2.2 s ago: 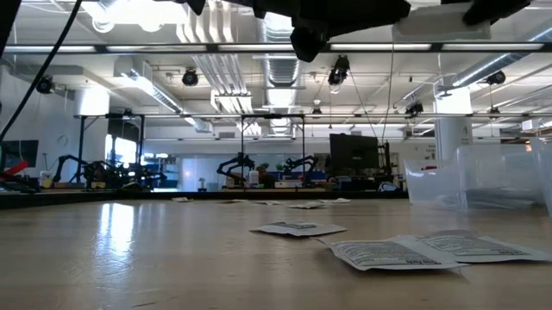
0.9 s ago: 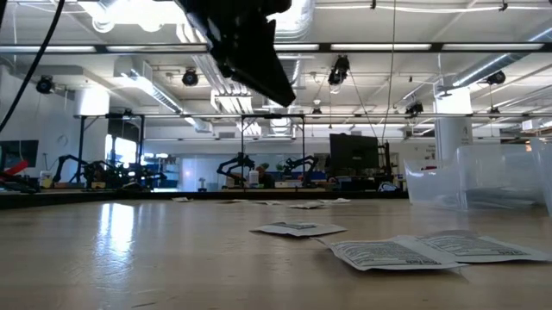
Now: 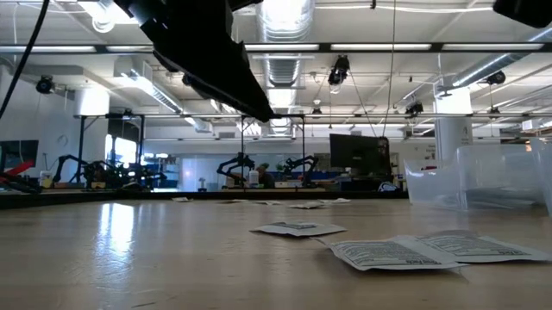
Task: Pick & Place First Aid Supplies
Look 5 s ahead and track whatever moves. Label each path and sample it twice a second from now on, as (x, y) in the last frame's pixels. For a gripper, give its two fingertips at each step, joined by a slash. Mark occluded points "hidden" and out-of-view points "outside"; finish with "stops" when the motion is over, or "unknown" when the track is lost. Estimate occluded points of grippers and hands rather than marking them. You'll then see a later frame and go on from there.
small white printed sachet: (298, 229) (298, 229) (298, 229) (301, 228) (301, 228) (296, 227) (294, 225) (292, 223) (317, 209) (364, 139) (420, 84)
robot's left gripper: (268, 117)/(265, 108) (257, 151)/(253, 143) (259, 196)/(254, 195) (262, 228)/(263, 231) (256, 237)/(256, 242) (256, 229)/(256, 233) (256, 228)/(259, 230) (252, 232)/(254, 235) (250, 229)/(251, 232) (233, 165)/(235, 168) (232, 127)/(233, 128)
robot's right gripper: outside/(529, 15) (460, 53)/(451, 69) (410, 123)/(401, 133) (370, 153)/(357, 157) (365, 186)/(342, 178) (355, 214)/(332, 203) (329, 247)/(306, 232) (307, 237)/(293, 224) (326, 203)/(326, 203) (378, 133)/(378, 133) (423, 82)/(423, 82)

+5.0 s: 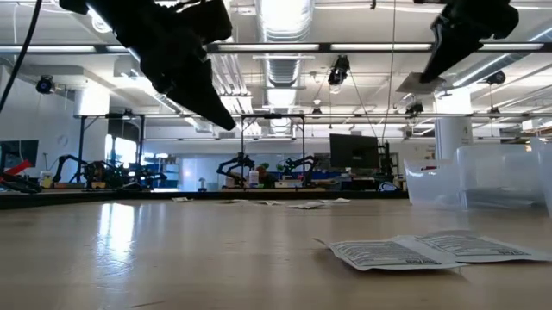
small white printed sachet: (420, 84) (461, 133) hidden hidden hidden hidden hidden hidden hidden hidden hidden
long wrapped bandage: (235, 201) (235, 201) (235, 201) (235, 201) (235, 201) (235, 201) (235, 201) (235, 201) (234, 201) (242, 205) (248, 208)
robot's left gripper: (232, 127)/(233, 128) (219, 136)/(223, 138) (213, 144)/(219, 147) (221, 138)/(227, 143) (230, 172)/(238, 177) (225, 194)/(233, 201) (214, 213)/(222, 218) (211, 218)/(214, 220) (221, 208)/(221, 208) (228, 192)/(228, 192) (243, 172)/(243, 172)
robot's right gripper: (423, 82)/(423, 82) (461, 130)/(461, 130) (466, 145)/(466, 144) (454, 134)/(454, 133) (447, 130)/(448, 128) (446, 130)/(447, 128) (441, 128)/(442, 128) (449, 130)/(450, 131) (452, 130)/(453, 131) (451, 130)/(451, 131) (426, 122)/(427, 123)

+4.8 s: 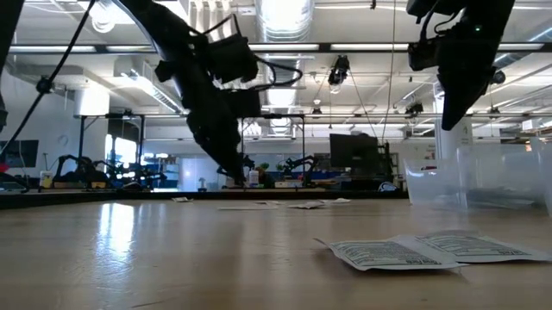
long wrapped bandage: (248, 208) (248, 208) (248, 208) (249, 205) (258, 194) (297, 161) (330, 124) (337, 110) (341, 101) (361, 96) (446, 84)
robot's left gripper: (239, 182)/(239, 182) (241, 173)/(240, 173) (235, 196)/(233, 198) (231, 214)/(230, 217) (230, 215)/(230, 215) (280, 170)/(280, 170) (317, 130)/(317, 130) (324, 123)/(324, 123) (333, 108)/(333, 108) (332, 108)/(334, 108) (314, 128)/(322, 128)
robot's right gripper: (446, 129)/(446, 130) (397, 103)/(397, 105) (398, 102)/(397, 106) (398, 103)/(398, 105) (398, 103)/(397, 106) (399, 99)/(399, 102) (362, 82)/(361, 91) (350, 89)/(353, 97) (346, 95)/(347, 97) (365, 99)/(365, 99) (447, 86)/(447, 86)

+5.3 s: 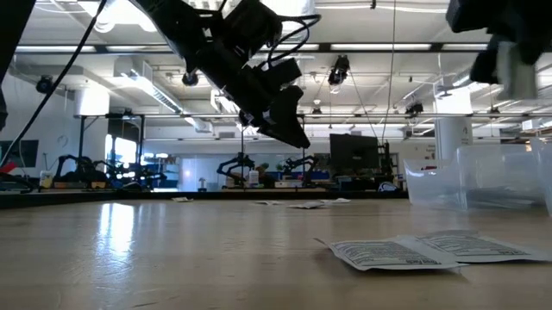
small white printed sachet: (307, 205) (307, 205) (305, 205) (302, 206) (300, 208) (303, 210) (303, 210) (302, 210) (302, 211) (301, 211) (316, 185)
robot's left gripper: (299, 145)/(306, 145) (299, 154)/(304, 153) (304, 174)/(308, 175) (299, 205)/(304, 206) (294, 211)/(301, 205) (297, 179)/(297, 174) (261, 195)/(259, 197) (225, 122)/(225, 122) (209, 85)/(209, 83) (205, 91)/(205, 89) (199, 101)/(199, 99)
robot's right gripper: (528, 65)/(528, 65) outside outside outside outside (380, 26)/(371, 40) (361, 111)/(352, 114) (325, 151)/(317, 150) (316, 194)/(305, 191) (315, 237)/(307, 234) (310, 231)/(309, 230)

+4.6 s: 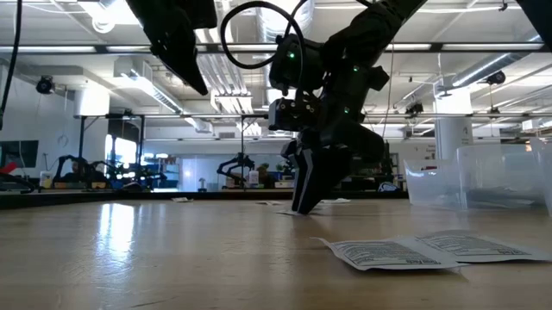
small white printed sachet: (301, 211) (320, 178) (346, 142) (398, 105) (436, 128) hidden hidden hidden hidden hidden hidden
robot's left gripper: (204, 94)/(203, 92) (199, 101)/(199, 100) (188, 107)/(187, 104) (173, 114)/(168, 105) (135, 129)/(120, 117) (50, 129)/(26, 107) outside outside outside outside outside
robot's right gripper: (314, 240)/(309, 237) (310, 228)/(309, 228) (343, 140)/(343, 140) (394, 98)/(394, 98) (437, 135)/(437, 135) (446, 145)/(443, 144) (433, 131)/(428, 131) (432, 131)/(428, 131) (432, 131)/(428, 131) (430, 131)/(427, 131) (427, 127)/(424, 128)

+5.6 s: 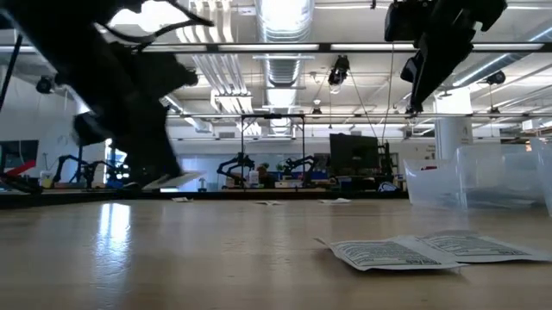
small white printed sachet: (174, 180) (267, 126) (292, 77) (305, 75) (319, 73) (352, 84) (423, 102) hidden hidden hidden hidden
robot's left gripper: (175, 176)/(175, 176) (262, 122)/(262, 122) (285, 76)/(285, 76) (308, 62)/(308, 62) (312, 61)/(312, 61) (308, 69)/(314, 68) (281, 103)/(295, 106) (268, 150)/(279, 151) (268, 158)/(278, 158) (269, 154)/(274, 153) (271, 182)/(272, 182)
robot's right gripper: (421, 99)/(417, 105) (374, 61)/(370, 68) (332, 44)/(330, 53) (318, 48)/(320, 60) (322, 64)/(322, 64) (351, 79)/(351, 80) (418, 98)/(418, 98) (446, 115)/(446, 115) (446, 116)/(448, 115) (441, 115)/(443, 114) (439, 114)/(441, 114)

